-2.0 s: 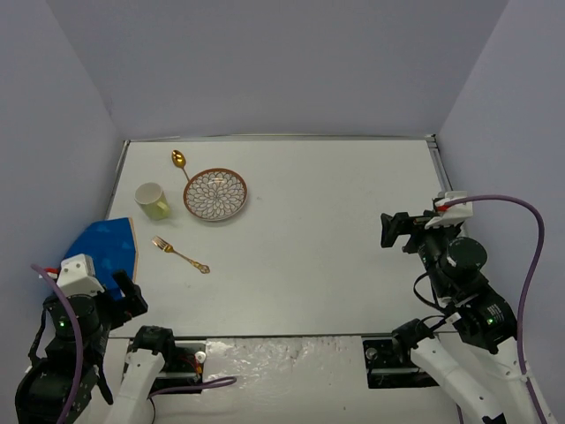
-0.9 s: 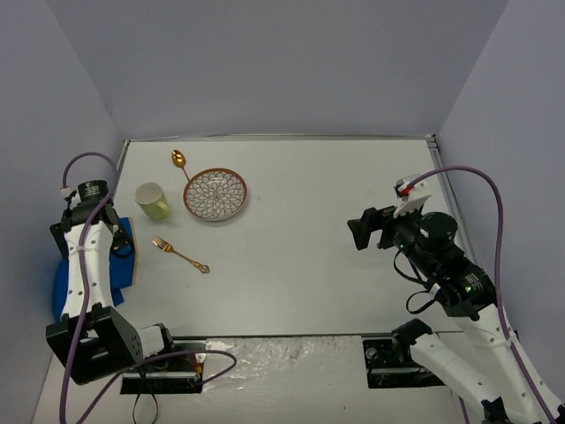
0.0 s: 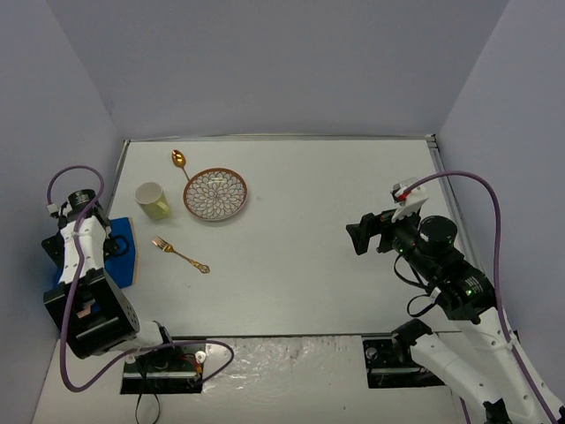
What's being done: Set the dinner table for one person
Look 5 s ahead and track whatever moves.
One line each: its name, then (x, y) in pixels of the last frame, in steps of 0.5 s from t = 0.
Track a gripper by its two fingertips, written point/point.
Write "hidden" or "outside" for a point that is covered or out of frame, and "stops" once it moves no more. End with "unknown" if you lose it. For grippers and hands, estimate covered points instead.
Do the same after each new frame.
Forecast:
blue Mickey Mouse placemat: (95, 263) (98, 263) (124, 202) (213, 223) (281, 241) (298, 232) (295, 228) (295, 228) (295, 228) (292, 225) (290, 222)
robot's left gripper: (68, 279)/(99, 263) (89, 273)/(89, 273) (92, 197)/(92, 197) (210, 200)/(210, 200) (302, 235)/(302, 235) (276, 217)/(292, 217) (250, 175)/(280, 177) (213, 220)/(244, 220) (208, 228)/(239, 227) (208, 238)/(239, 238) (211, 230)/(242, 232)
robot's right gripper: (347, 226)/(379, 214) (348, 227)/(380, 214) (346, 219)/(378, 206) (352, 204)/(386, 193) (357, 200)/(393, 191) (341, 219)/(374, 212) (313, 244)/(338, 231) (294, 267)/(315, 251) (301, 258)/(316, 249) (302, 231)/(302, 231) (288, 170)/(288, 170)

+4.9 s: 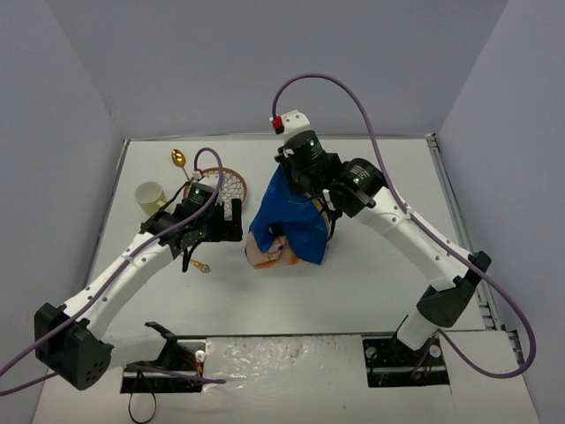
blue Mickey Mouse placemat: (289, 221) (296, 230) (304, 227) (303, 231) (305, 232) (321, 238) (323, 242) (324, 242) (325, 237) (326, 227) (327, 220)
robot's left gripper: (209, 232)/(240, 232) (213, 234)/(242, 236) (237, 247)/(265, 252) (244, 269)/(270, 270) (255, 264)/(275, 265) (270, 257)/(270, 257) (259, 234)/(259, 234) (258, 239)/(258, 239) (256, 238)/(256, 238) (260, 227)/(260, 227) (261, 224)/(261, 224)
robot's right gripper: (289, 177)/(289, 177) (305, 169)/(305, 169) (320, 182)/(320, 182) (338, 198)/(338, 198) (352, 201)/(352, 201) (379, 200)/(379, 200) (391, 187)/(419, 196) (357, 243)/(385, 256) (349, 253)/(371, 267) (354, 222)/(375, 235) (361, 252)/(384, 267)

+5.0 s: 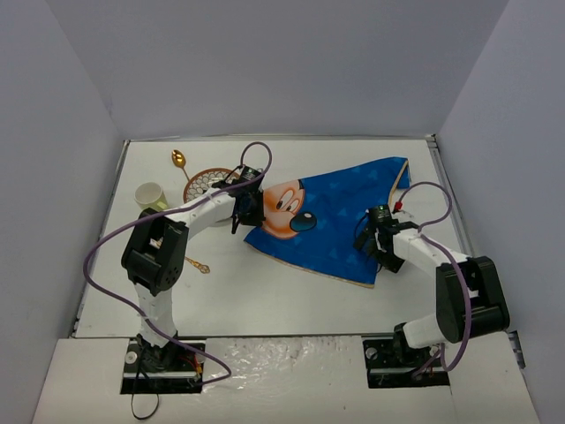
blue Mickey Mouse placemat: (327, 220) (327, 219) (327, 205) (328, 150) (320, 175) (335, 165) (347, 141) (327, 196) (314, 220) (311, 232) (311, 233)
robot's left gripper: (261, 224)/(261, 224) (261, 224)/(261, 224) (266, 204)/(266, 204) (250, 82)/(250, 82) (240, 88)/(240, 88) (268, 86)/(268, 86) (274, 61)/(274, 61) (270, 204)/(270, 204) (247, 229)/(247, 229) (221, 240)/(242, 240) (239, 230)/(265, 232)
robot's right gripper: (361, 252)/(384, 267) (362, 255)/(370, 259) (366, 234)/(366, 234) (419, 128)/(419, 128) (423, 129)/(423, 129) (411, 118)/(411, 118) (442, 92)/(442, 92) (366, 230)/(366, 230) (336, 269)/(336, 269) (328, 252)/(352, 255) (369, 179)/(391, 185)

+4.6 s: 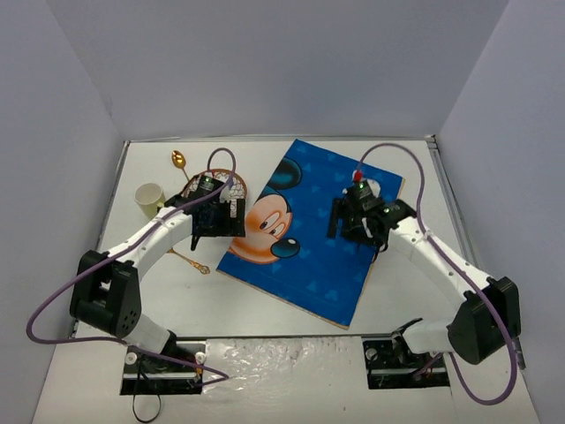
robot's left gripper: (219, 234)/(244, 234) (241, 233)/(267, 235) (243, 241)/(267, 244) (242, 237)/(266, 239) (235, 238)/(261, 240) (231, 233)/(259, 235) (231, 248)/(255, 245) (235, 249)/(257, 245) (235, 230)/(256, 225) (231, 228)/(254, 224) (214, 251)/(241, 244)
robot's right gripper: (332, 235)/(356, 240) (374, 180)/(394, 186) (387, 189)/(397, 192) (398, 192)/(402, 194) (402, 197)/(406, 199) (405, 201)/(412, 205) (380, 193)/(388, 197) (377, 207)/(383, 210) (382, 205)/(388, 209) (379, 203)/(388, 208) (362, 176)/(387, 187)

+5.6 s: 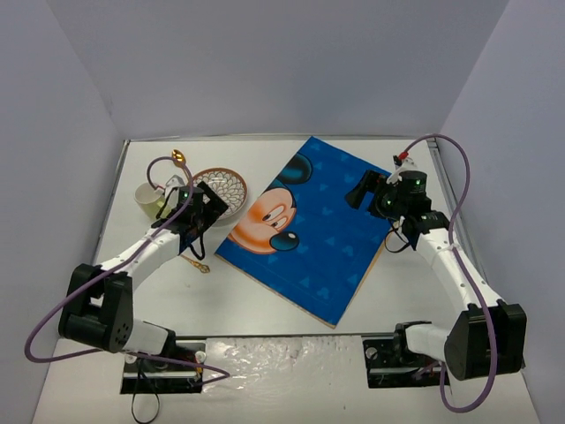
patterned plate with brown rim: (215, 193) (216, 193) (217, 193) (227, 192) (244, 183) (297, 194) (326, 211) stops
robot's left gripper: (205, 223)/(224, 204) (204, 221)/(214, 206) (209, 218)/(212, 214) (211, 212)/(211, 212) (220, 196)/(220, 196) (286, 208)/(286, 208) (302, 212)/(302, 212) (303, 217)/(304, 216) (267, 206)/(289, 196) (138, 163)/(169, 159) (131, 195)/(151, 192)
robot's right gripper: (346, 198)/(371, 206) (345, 201)/(369, 207) (345, 204)/(369, 211) (345, 206)/(369, 212) (345, 206)/(369, 212) (346, 203)/(370, 209) (347, 203)/(372, 208) (347, 205)/(372, 209) (348, 205)/(373, 208) (335, 201)/(360, 201) (323, 207)/(347, 204)

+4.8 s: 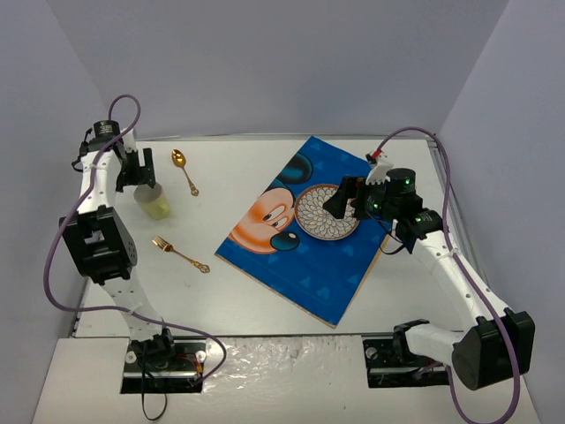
pale green mug: (153, 201) (154, 199) (165, 190) (190, 176) (216, 184) (232, 189) (251, 184) (303, 162) (318, 146) stops
robot's left gripper: (127, 190)/(153, 186) (139, 191)/(146, 190) (148, 190)/(148, 190) (177, 169)/(177, 169) (215, 182)/(215, 182) (219, 184)/(219, 184) (211, 181)/(224, 182) (182, 211)/(201, 208) (177, 233)/(196, 229) (176, 241)/(196, 236) (177, 242)/(196, 237)
robot's right gripper: (325, 206)/(349, 204) (322, 208)/(346, 205) (309, 207)/(334, 201) (261, 199)/(281, 180) (241, 201)/(252, 183) (244, 199)/(248, 192) (253, 201)/(254, 199) (314, 167)/(315, 166) (324, 153)/(326, 152) stops

